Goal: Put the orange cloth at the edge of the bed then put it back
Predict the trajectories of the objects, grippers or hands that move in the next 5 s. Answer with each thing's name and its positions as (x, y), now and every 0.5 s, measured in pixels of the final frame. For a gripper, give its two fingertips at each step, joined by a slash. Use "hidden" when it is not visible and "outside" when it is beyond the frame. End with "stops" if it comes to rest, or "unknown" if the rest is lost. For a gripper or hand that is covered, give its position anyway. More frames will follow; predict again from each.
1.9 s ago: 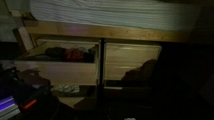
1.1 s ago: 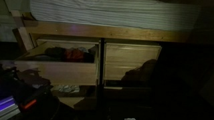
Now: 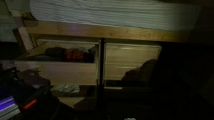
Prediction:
black two-finger gripper: outside (15, 5)/(37, 5) (18, 11)/(39, 11) (25, 17)/(43, 17) (27, 20)/(45, 21) (28, 20)/(45, 21) (33, 27)/(48, 27) (33, 29)/(49, 30) (32, 42)/(47, 45) (36, 45)/(50, 48) (52, 46)/(63, 48)

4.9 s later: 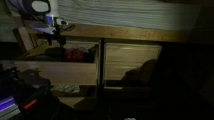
orange cloth: (74, 55) (74, 55) (74, 55) (74, 55) (74, 55) (74, 55) (70, 54) (66, 53) (57, 42) (47, 29) (39, 20)
black two-finger gripper: (50, 45)/(62, 48) (58, 48)/(68, 50) (62, 51)/(71, 54) (65, 54)/(73, 57) (67, 55)/(72, 57) (68, 56)/(70, 56) (64, 47)/(66, 48) (60, 39)/(61, 39) outside outside outside

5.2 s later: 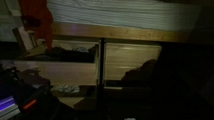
orange cloth: (37, 18) (21, 12) (17, 9) (21, 15) (25, 20) stops

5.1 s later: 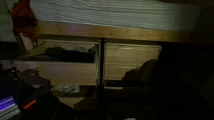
orange cloth: (25, 20) (25, 20) (25, 20) (25, 20) (25, 20) (25, 20) (25, 20) (25, 20) (25, 20) (25, 20) (21, 15)

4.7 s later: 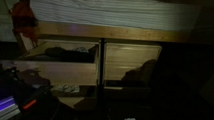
orange cloth: (24, 20) (18, 12) (13, 5) (8, 4) (23, 6) (25, 9) (17, 13) (16, 26) (48, 30) (56, 33) (59, 34)

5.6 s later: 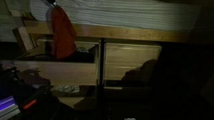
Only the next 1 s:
orange cloth: (64, 35) (67, 42) (73, 58)
black two-finger gripper: (55, 6)/(56, 6) (54, 4)/(62, 7) (55, 4)/(63, 7)

